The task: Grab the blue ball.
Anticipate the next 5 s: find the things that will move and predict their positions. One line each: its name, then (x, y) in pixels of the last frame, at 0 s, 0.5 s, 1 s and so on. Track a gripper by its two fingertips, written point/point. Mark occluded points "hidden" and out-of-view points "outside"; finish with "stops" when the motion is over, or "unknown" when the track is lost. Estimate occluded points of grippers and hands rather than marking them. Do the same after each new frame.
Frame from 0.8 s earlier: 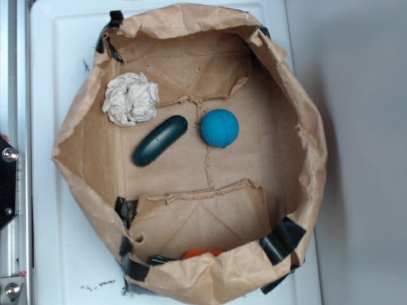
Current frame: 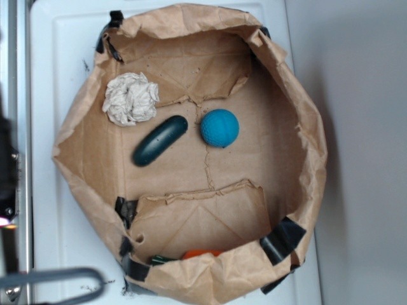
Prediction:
black robot gripper: outside (105, 213)/(111, 98) (169, 192)/(173, 86) (191, 153)/(195, 56) (188, 145)/(193, 50) (189, 147)/(194, 52) (193, 155)/(198, 66) (198, 164)/(202, 79) (202, 173)/(207, 92) (215, 157)/(220, 85) (218, 153)/(222, 97)

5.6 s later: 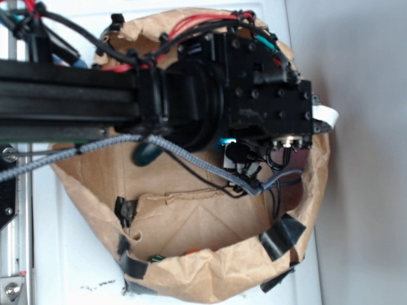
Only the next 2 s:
blue ball: (222, 130) (204, 132) (118, 146) (82, 148) (161, 123)
black robot gripper: (221, 148)/(224, 112) (203, 150)/(206, 114) (117, 165)/(121, 126) (81, 168)/(86, 128) (159, 146)/(164, 99)

